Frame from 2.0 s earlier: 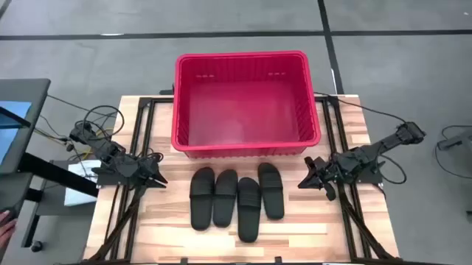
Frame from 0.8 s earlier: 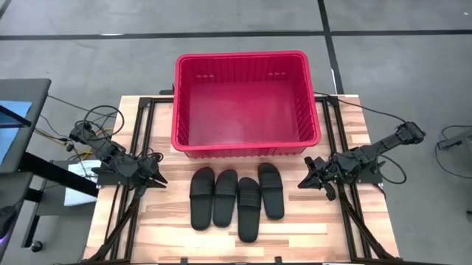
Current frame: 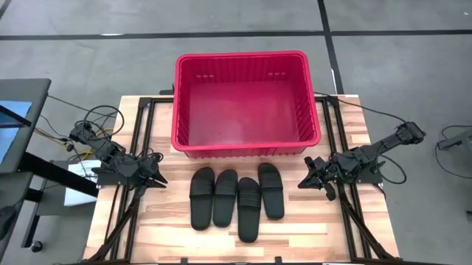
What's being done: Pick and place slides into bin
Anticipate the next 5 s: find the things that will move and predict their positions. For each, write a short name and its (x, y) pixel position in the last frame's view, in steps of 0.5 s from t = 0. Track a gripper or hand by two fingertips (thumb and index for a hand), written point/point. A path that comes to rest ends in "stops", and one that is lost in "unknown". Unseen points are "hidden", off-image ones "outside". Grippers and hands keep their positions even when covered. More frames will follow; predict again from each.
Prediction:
robot's left gripper: (167, 184)/(166, 187) (167, 184)/(166, 187) (174, 168)/(174, 171) (175, 158)/(175, 161) (175, 166)/(175, 169) (174, 188)/(173, 190) (184, 217)/(182, 219) (193, 239)/(192, 244) (203, 245)/(203, 250) (203, 230)/(203, 237) (202, 223)/(201, 233)

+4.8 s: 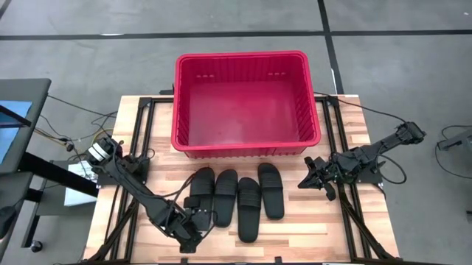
black slide sandal: (202, 198) (202, 198) (202, 198) (199, 206) (196, 214) (201, 222) (208, 231) (215, 239) (214, 189) (210, 123) (207, 89)
robot's left gripper: (202, 223)/(202, 233) (199, 225)/(198, 235) (200, 220)/(200, 227) (201, 227)/(201, 228) (195, 244)/(195, 245) (195, 264)/(195, 264) outside outside (210, 230)/(210, 230) (209, 161)/(209, 161) (204, 116)/(204, 116)

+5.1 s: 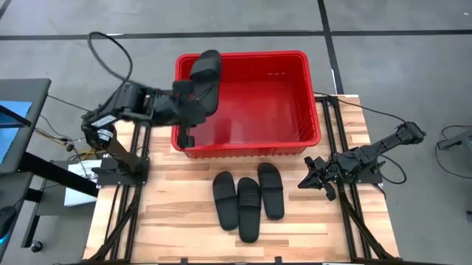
black slide sandal: (206, 83) (209, 90) (205, 96) (202, 101) (203, 104) (203, 107) (203, 110) stops
robot's left gripper: (204, 113)/(204, 113) (209, 108)/(209, 108) (206, 111)/(206, 111) (201, 122)/(201, 122) (203, 125)/(203, 125) (203, 124)/(203, 125) (203, 122)/(202, 127) (192, 111)/(192, 117) (205, 98)/(205, 104) (213, 116)/(210, 123) (207, 145)/(204, 153)

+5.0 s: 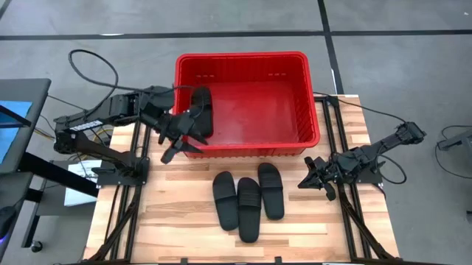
robot's left gripper: (207, 145)/(204, 153) (209, 172)/(206, 180) (228, 201)/(225, 209) (246, 208)/(245, 216) (250, 218)/(249, 226) (244, 232)/(242, 239) (246, 236)/(244, 243) (245, 239)/(243, 246) (249, 230)/(247, 237) (248, 206)/(248, 212) (247, 198)/(247, 204)

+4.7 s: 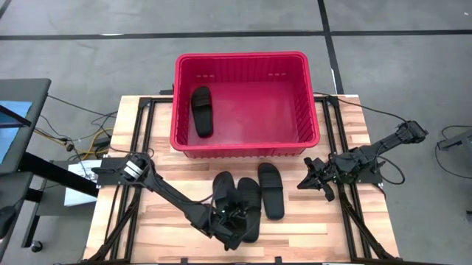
black slide sandal: (249, 210) (249, 210) (248, 210) (247, 213) (245, 215) (245, 217) (245, 217) (246, 206) (240, 179) (236, 144) (240, 119)
robot's left gripper: (249, 201)/(248, 207) (246, 198)/(245, 204) (245, 196)/(245, 201) (245, 197)/(245, 197) (245, 202)/(245, 202) (246, 204)/(246, 204) (244, 202)/(244, 202) (244, 192)/(244, 192) (234, 162)/(234, 162) (230, 125)/(230, 125) (240, 95)/(240, 95)

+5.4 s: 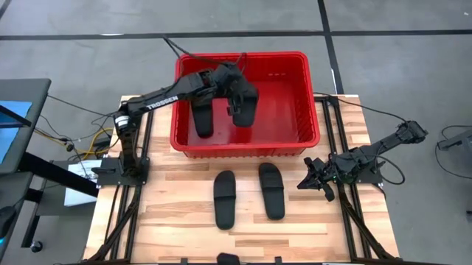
black slide sandal: (244, 102) (240, 103) (235, 104) (229, 105) (223, 106) stops
hand on the right: outside (215, 264)/(209, 258) (210, 262)/(204, 255) (203, 259)/(197, 252) (195, 257)/(190, 248) (196, 258)/(190, 248) (198, 258)/(190, 245) (198, 258)/(189, 245) (199, 259)/(191, 247) (195, 262)/(185, 252) outside
robot's left gripper: (242, 89)/(242, 89) (238, 92)/(238, 92) (229, 93)/(229, 93) (221, 98)/(221, 98) (218, 93)/(218, 93) (218, 95)/(218, 95) (219, 95)/(221, 99) (218, 94)/(221, 101) (219, 95)/(222, 104) (216, 90)/(218, 99) (211, 76)/(214, 86)

